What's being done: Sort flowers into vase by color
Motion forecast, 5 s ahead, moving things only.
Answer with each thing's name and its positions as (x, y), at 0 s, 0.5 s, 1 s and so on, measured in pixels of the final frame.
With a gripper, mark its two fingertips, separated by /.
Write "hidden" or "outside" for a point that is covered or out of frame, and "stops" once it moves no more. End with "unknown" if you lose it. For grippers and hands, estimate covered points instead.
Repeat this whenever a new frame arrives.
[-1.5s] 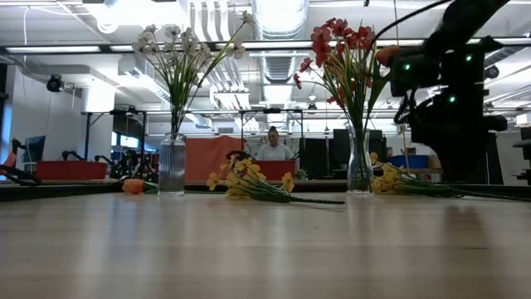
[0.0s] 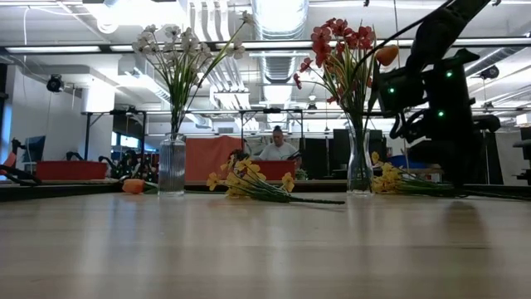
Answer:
yellow flower bunch: (425, 182) (421, 182) (417, 183) (428, 175) (385, 100) (327, 46) (276, 10) (248, 12) (229, 15) (175, 12) (166, 17)
robot's left gripper: outside outside outside outside outside outside outside outside outside (198, 12)/(198, 12) (181, 45)/(181, 45)
robot's right gripper: (461, 189)/(470, 182) (466, 201)/(475, 193) (474, 200)/(474, 199) (509, 171)/(509, 171) (529, 127)/(529, 127) outside outside outside outside outside/(256, 18) (247, 12)/(253, 31)

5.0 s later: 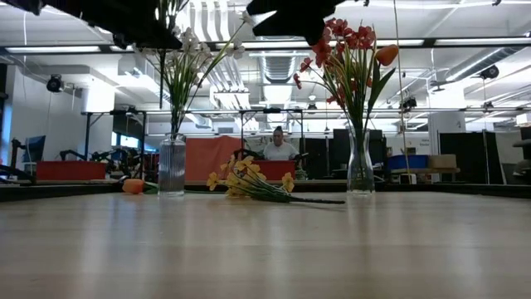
yellow flower bunch: (166, 17) (170, 25) (174, 33) (176, 38) (178, 46) (178, 48) (177, 51) (177, 54) (177, 56) (177, 60) (177, 64)
robot's left gripper: (181, 45)/(181, 45) (185, 61)/(185, 61) (185, 65)/(185, 65) (185, 64)/(185, 64) (183, 72)/(183, 72) (185, 75)/(185, 75) (187, 79)/(187, 79) (187, 80)/(187, 80) (187, 83)/(187, 83) (187, 83)/(187, 83) (188, 88)/(188, 88)
robot's right gripper: (247, 12)/(253, 31) (210, 39)/(222, 54) (187, 117)/(209, 121) (174, 131)/(196, 134) (170, 130)/(193, 132) (169, 124)/(192, 127) (170, 128)/(193, 131) (162, 138)/(186, 141) (159, 146)/(184, 147) (168, 149)/(181, 150) (171, 150)/(178, 151)

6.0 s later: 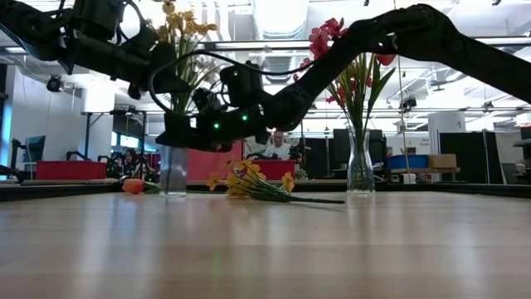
yellow flower bunch: (179, 69) (179, 70) (176, 77) (174, 82) (174, 84) (175, 85) (176, 85) (174, 86) (171, 86) stops
robot's left gripper: (190, 88)/(190, 88) (190, 90)/(190, 90) (190, 98)/(190, 98) (185, 109)/(187, 108) (174, 102)/(179, 99) (174, 97)/(176, 96) (179, 110)/(180, 110) (176, 113)/(177, 113) (169, 112)/(174, 111) (163, 112)/(170, 110) (162, 113)/(168, 111)
robot's right gripper: (157, 140)/(180, 143) (160, 145)/(176, 147) (159, 146)/(173, 148) (159, 147)/(174, 149) (160, 147)/(174, 149) (159, 147)/(174, 149) (159, 148)/(174, 149) (159, 148)/(174, 149) (158, 151)/(177, 153) (159, 152)/(179, 154) (163, 165)/(183, 163)

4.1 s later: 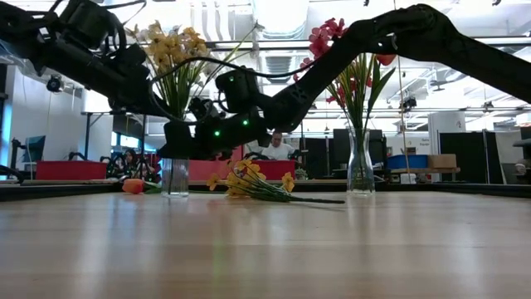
yellow flower bunch: (262, 184) (262, 184) (262, 184) (262, 184) (262, 184) (262, 184) (262, 184) (262, 184) (261, 184) (259, 181) (248, 149)
robot's left gripper: (167, 114)/(172, 112) (163, 113)/(169, 111) (162, 113)/(168, 111) (159, 114)/(167, 112) (150, 121)/(159, 118) (137, 124)/(148, 118) (136, 104)/(146, 98) (133, 86)/(143, 77) (127, 73)/(136, 62) (130, 77)/(139, 66) (137, 86)/(144, 77)
robot's right gripper: (158, 153)/(178, 155) (159, 155)/(179, 156) (163, 166)/(184, 163) (173, 164)/(193, 158) (180, 156)/(199, 148) (217, 149)/(231, 143) (251, 155)/(265, 152) (254, 175)/(274, 171) (261, 202)/(278, 196) (267, 204)/(269, 203) (273, 190)/(273, 190)

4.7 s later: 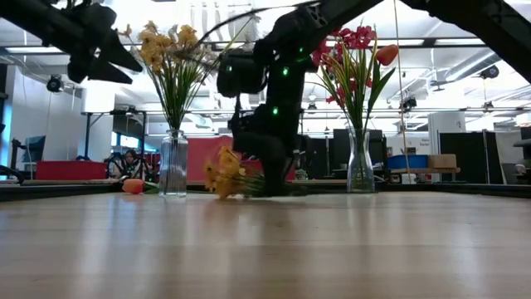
yellow flower bunch: (257, 179) (241, 128) (226, 78) (210, 27) (205, 27) (202, 27) (202, 27) (202, 28) (202, 28) (202, 29) (202, 34)
robot's left gripper: (134, 82)/(142, 72) (139, 90)/(146, 80) (150, 97)/(153, 88) (156, 113)/(156, 108) (156, 117)/(159, 112) (161, 123)/(167, 119) (164, 135)/(170, 134) (167, 140)/(175, 141) (172, 147)/(180, 148) (176, 155)/(184, 157) (178, 160)/(185, 162)
robot's right gripper: (271, 195)/(272, 195) (265, 187)/(266, 187) (224, 79)/(224, 80) (202, 19)/(202, 19) (205, 22)/(205, 22) (196, 28)/(196, 28) stops

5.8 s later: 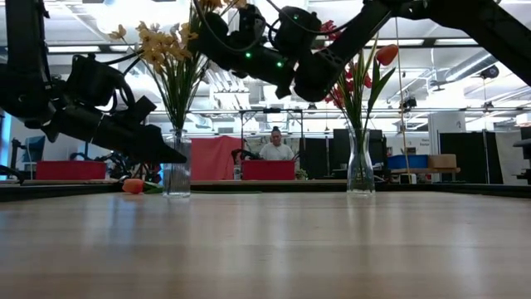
yellow flower bunch: (202, 47) (201, 54) (200, 62) (196, 73) (192, 83) (190, 87) stops
robot's right gripper: (192, 37)/(192, 37) (190, 44)/(190, 44) (188, 53)/(188, 53) (185, 76)/(185, 76) (182, 93)/(182, 93) (185, 101)/(185, 101) (182, 100)/(187, 100) (179, 102)/(193, 102) (193, 100)/(207, 103) (224, 85)/(235, 91) (225, 79)/(237, 86)

